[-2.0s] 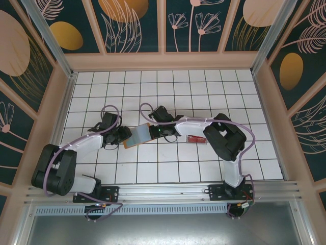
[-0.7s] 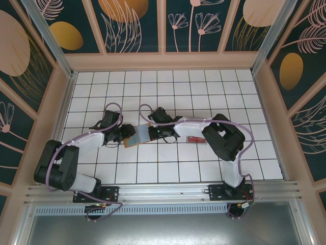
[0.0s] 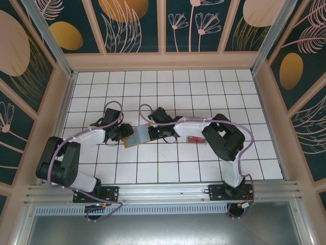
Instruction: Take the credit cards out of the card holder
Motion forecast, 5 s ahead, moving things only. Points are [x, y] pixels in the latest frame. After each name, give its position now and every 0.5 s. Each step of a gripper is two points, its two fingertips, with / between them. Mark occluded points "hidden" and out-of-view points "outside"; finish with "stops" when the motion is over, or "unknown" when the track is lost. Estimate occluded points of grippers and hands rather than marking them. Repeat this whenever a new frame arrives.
robot's left gripper: [124, 135]/[131, 131] [127, 133]/[134, 130] [132, 132]/[138, 129] [140, 127]/[144, 124] [125, 130]/[128, 129] [126, 141]/[126, 140] [126, 143]/[126, 142] stops
robot's right gripper: [151, 135]/[151, 135] [151, 135]/[151, 135] [151, 135]/[151, 135] [152, 133]/[152, 133] [145, 125]/[145, 125] [135, 132]/[135, 131] [135, 135]/[136, 134] [135, 137]/[137, 137] [137, 137]/[137, 137] [141, 135]/[141, 135] [139, 135]/[141, 135]

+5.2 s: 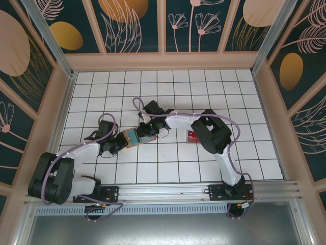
orange card holder with clear sleeves: [139, 136] [139, 135] [150, 130] [147, 132] [144, 134] [145, 133] [146, 131] stops
teal credit card: [134, 136] [137, 136] [147, 129] [143, 132] [139, 135] [145, 131] [154, 125] [159, 122] hidden hidden hidden
robot's left gripper: [126, 144]/[127, 143] [126, 143]/[126, 143] [126, 144]/[126, 144] [126, 144]/[126, 143] [126, 144]/[127, 144] [126, 144]/[127, 144] [126, 144]/[127, 143] [126, 138]/[131, 134] [126, 127]/[137, 121] stops
robot's right gripper: [138, 136]/[140, 135] [141, 135]/[141, 135] [152, 130]/[152, 130] [150, 131]/[150, 131] [145, 134]/[145, 134] [144, 132]/[145, 132] [152, 126]/[153, 126] [166, 118]/[166, 118] [186, 123]/[186, 123] [199, 128]/[199, 128] [199, 130]/[199, 130]

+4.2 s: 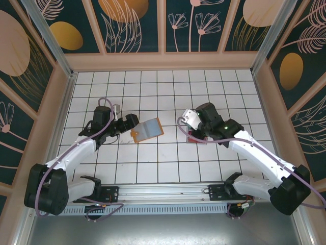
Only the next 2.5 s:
robot's left gripper: [126, 126]/[138, 120] [126, 124]/[138, 119] [126, 126]/[137, 121] [125, 127]/[136, 122] [118, 127]/[131, 120] [92, 122]/[109, 114]
robot's right gripper: [193, 126]/[193, 126] [199, 128]/[199, 128] [200, 132]/[200, 132] [200, 128]/[202, 122] [196, 114]/[208, 107] [218, 105]/[237, 108]

